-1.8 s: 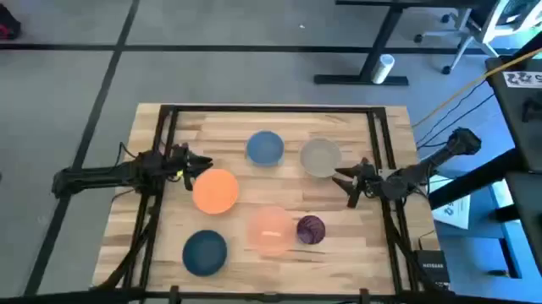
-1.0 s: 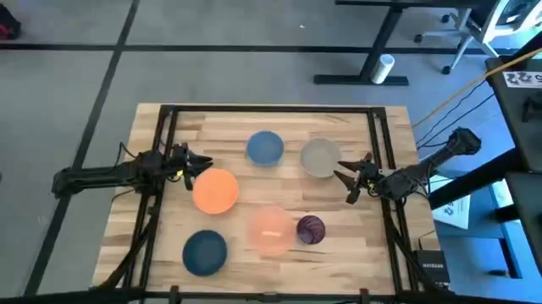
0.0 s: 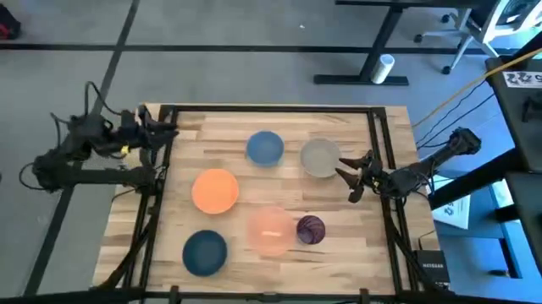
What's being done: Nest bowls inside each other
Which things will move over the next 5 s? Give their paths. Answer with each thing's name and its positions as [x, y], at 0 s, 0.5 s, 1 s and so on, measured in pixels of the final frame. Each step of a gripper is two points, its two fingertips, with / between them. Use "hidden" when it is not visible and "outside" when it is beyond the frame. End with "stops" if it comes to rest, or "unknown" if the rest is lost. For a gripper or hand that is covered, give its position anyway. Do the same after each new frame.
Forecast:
left gripper: [178, 126]/[179, 133] [198, 130]/[200, 138] [184, 145]/[186, 152] [199, 162]/[202, 168] [202, 165]/[203, 171] [204, 167]/[205, 173] [208, 168]/[208, 175] [214, 168]/[214, 177] [219, 163]/[219, 169] [223, 163]/[223, 168] [229, 162]/[228, 167]
right gripper: [339, 159]/[335, 169] [352, 142]/[348, 152] [359, 141]/[355, 151] [338, 160]/[335, 171] [329, 162]/[328, 173] stops

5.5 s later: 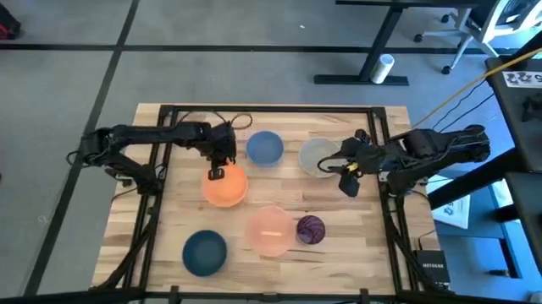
orange bowl: [224, 184] [241, 203] [258, 222] [263, 225] [264, 221] [261, 212] [256, 209] [254, 209] [251, 211] stops
translucent pink bowl: [271, 231] [271, 231] [271, 231] [269, 230] [266, 224] [261, 215] [257, 211] [255, 211] [252, 213] stops
left gripper: [235, 160]/[233, 165] [251, 178]/[249, 183] [268, 196]/[265, 201] [274, 201]/[271, 206] [277, 197]/[272, 203] [275, 190]/[269, 195] [272, 187]/[265, 193] [269, 187]/[263, 194] [267, 189]/[259, 196] [266, 190]/[257, 197] [268, 199]/[257, 198]
right gripper: [332, 157]/[329, 168] [343, 152]/[339, 163] [354, 147]/[350, 158] stops

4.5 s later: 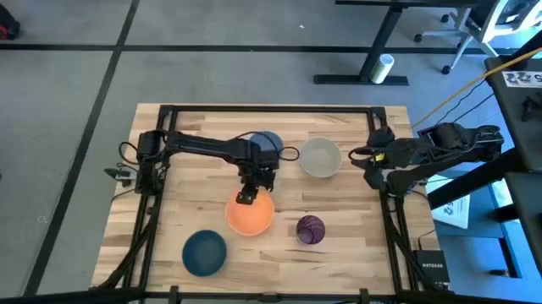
left gripper: [266, 190]/[257, 197] [268, 199]/[257, 198] [267, 198]/[255, 196] [263, 196]/[252, 193] [245, 166]/[241, 171] [233, 148]/[234, 158] [229, 146]/[229, 155] [224, 143]/[225, 151] [224, 143]/[225, 151] [223, 146]/[224, 154] [220, 151]/[221, 159]
right gripper: [356, 150]/[352, 161] [356, 150]/[352, 161] [356, 150]/[352, 161] [356, 151]/[352, 162] [332, 144]/[328, 155] [313, 131]/[309, 141] [317, 120]/[312, 128] [334, 129]/[327, 136] [335, 139]/[328, 145] [332, 141]/[328, 145] [323, 140]/[319, 144]

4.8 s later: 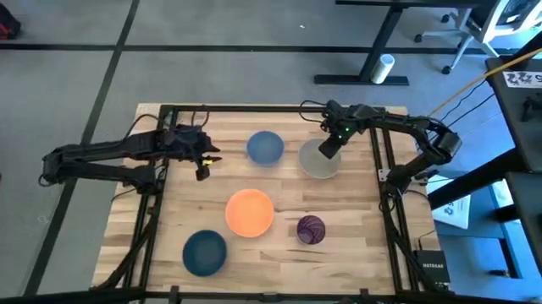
translucent pink bowl: [250, 214] [250, 214] [250, 214] [250, 214] [250, 214] [251, 214] [255, 212] [261, 210] stops
grey bowl: [319, 158] [296, 157] [272, 156] [257, 190] [248, 207] [251, 209] [256, 207] [261, 208] stops
left gripper: [220, 150]/[222, 159] [219, 151]/[221, 159] [218, 152]/[219, 160] [216, 153]/[218, 161] [216, 154]/[218, 162] [216, 154]/[218, 162] [216, 154]/[218, 162] [216, 154]/[218, 162] [215, 158]/[216, 166] [209, 183]/[208, 190] [203, 213]/[201, 221]
right gripper: [331, 141]/[328, 145] [310, 137]/[307, 141] [289, 133]/[285, 138] [271, 164]/[267, 168] [260, 181]/[257, 186] [259, 185]/[256, 190] [263, 182]/[259, 188] [266, 177]/[259, 183] [263, 162]/[254, 167] [274, 136]/[265, 141] [287, 107]/[281, 117]

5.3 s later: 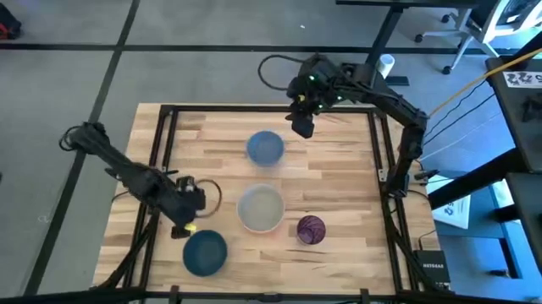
dark teal bowl: [205, 253] [205, 253] [205, 253] [205, 253] [204, 257] [227, 219] [247, 203] [256, 206] stops
left gripper: [198, 223]/[193, 231] [210, 231]/[204, 241] [211, 231]/[206, 241] [210, 233]/[207, 239] [211, 236]/[208, 241] [235, 198]/[233, 203] [257, 183]/[254, 188] [268, 187]/[264, 192] [272, 190]/[264, 194] [271, 186]/[261, 188] [250, 171]/[240, 172]
right gripper: [290, 108]/[285, 117] [292, 108]/[287, 117] [292, 108]/[287, 117] [293, 109]/[288, 118] [295, 106]/[290, 115] [311, 92]/[307, 101] [321, 85]/[317, 94] [324, 85]/[319, 95] [324, 86]/[319, 96] [324, 86]/[319, 95] [324, 93]/[318, 102]

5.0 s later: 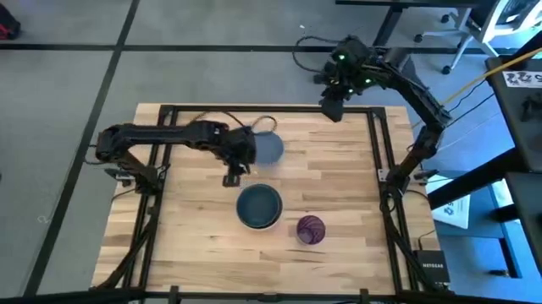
light blue bowl: [265, 149] [265, 149] [265, 149] [265, 149] [265, 149] [269, 151] [273, 154] [273, 156] [265, 174] [260, 196] [260, 205]
left gripper: [250, 171]/[240, 172] [233, 159]/[230, 164] [224, 151]/[225, 160] [224, 151]/[224, 159] [223, 151]/[224, 159] [223, 152]/[224, 159] [223, 152]/[224, 160] [218, 153]/[220, 161] [212, 151]/[213, 159] stops
right gripper: [324, 93]/[318, 102] [300, 105]/[292, 111] [282, 121]/[273, 126] [281, 129]/[272, 136] [280, 134]/[272, 141] [281, 135]/[274, 141] [281, 136]/[277, 142] [279, 136]/[276, 141] [272, 153]/[268, 158] [267, 174]/[263, 179] [267, 182]/[261, 188]

